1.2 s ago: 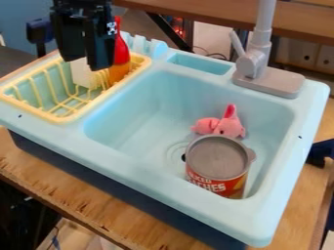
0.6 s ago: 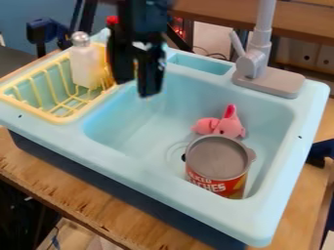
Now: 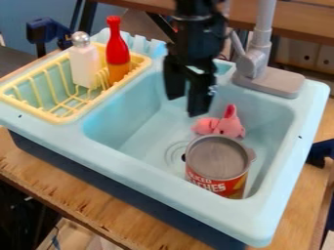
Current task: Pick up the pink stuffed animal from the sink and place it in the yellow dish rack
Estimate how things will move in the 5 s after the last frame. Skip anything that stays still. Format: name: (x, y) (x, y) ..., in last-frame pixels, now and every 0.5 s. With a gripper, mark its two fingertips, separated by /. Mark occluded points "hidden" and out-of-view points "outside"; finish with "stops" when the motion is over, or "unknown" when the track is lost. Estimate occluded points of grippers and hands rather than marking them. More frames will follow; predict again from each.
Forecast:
pink stuffed animal: (220, 125) (220, 125) (221, 126) (221, 121) (200, 105) (140, 81) (80, 79) (75, 88) (75, 96) (76, 104) (77, 109)
black robot gripper: (175, 98)/(198, 114) (190, 113)/(213, 129) (200, 126)/(224, 141) (201, 126)/(221, 138) (181, 112)/(195, 122) (120, 88)/(136, 100) (59, 86)/(76, 97) (56, 95)/(72, 104) (54, 83)/(78, 94) (53, 66)/(85, 80) (52, 56)/(90, 72)

